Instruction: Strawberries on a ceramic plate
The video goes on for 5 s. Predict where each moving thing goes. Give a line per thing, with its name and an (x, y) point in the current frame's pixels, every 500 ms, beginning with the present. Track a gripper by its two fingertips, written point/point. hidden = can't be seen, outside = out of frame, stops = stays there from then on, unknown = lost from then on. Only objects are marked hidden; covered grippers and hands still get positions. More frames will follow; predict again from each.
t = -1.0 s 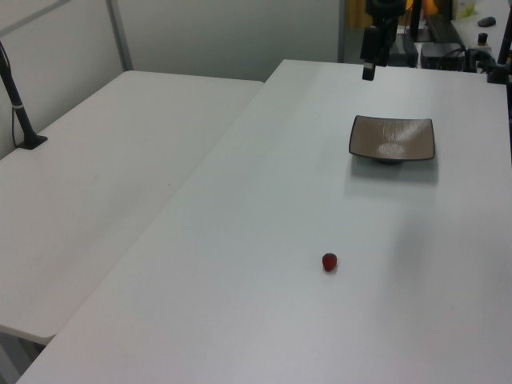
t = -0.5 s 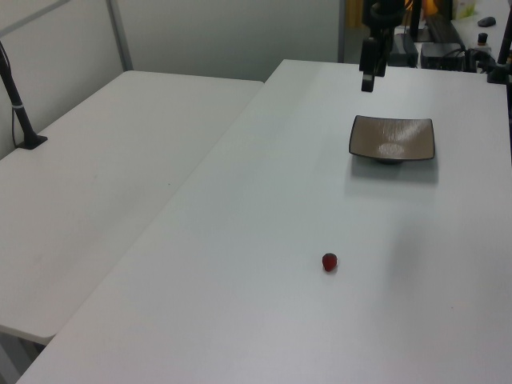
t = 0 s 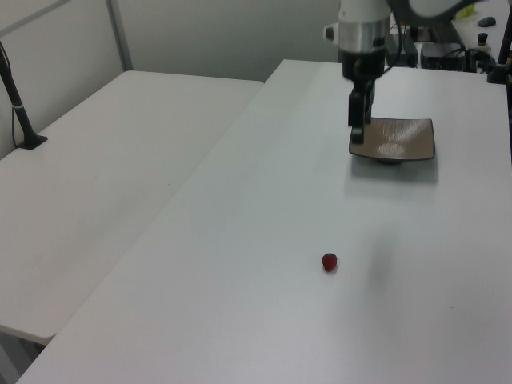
red strawberry: (330, 262) (330, 262) (330, 262) (330, 262) (330, 262) (330, 262) (330, 262) (330, 260) (330, 220) (354, 145) (385, 92)
gripper: (365, 124)/(358, 142) (345, 169)/(340, 191) (333, 203)/(330, 227) (328, 227)/(328, 254) (333, 243)/(335, 273) (334, 251)/(336, 273) (331, 258)/(333, 274) (331, 260)/(332, 272) (332, 220)/(332, 231) (356, 146)/(357, 155) (388, 93)/(389, 100)

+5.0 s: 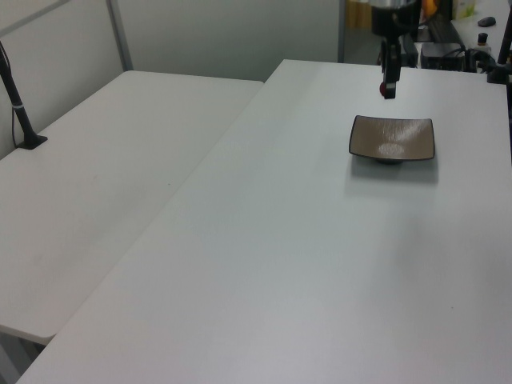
red strawberry: (386, 90) (394, 71) (390, 83) (386, 103) (386, 122) (384, 139) (383, 147) stops
gripper: (388, 92)/(390, 99) (397, 74)/(398, 79) (392, 86)/(393, 91) (388, 104)/(389, 110) (388, 124)/(389, 130) (385, 140)/(386, 146) (384, 132)/(387, 148) (386, 94)/(386, 110) (406, 47)/(405, 61) (398, 51)/(392, 64) (384, 58)/(380, 73)

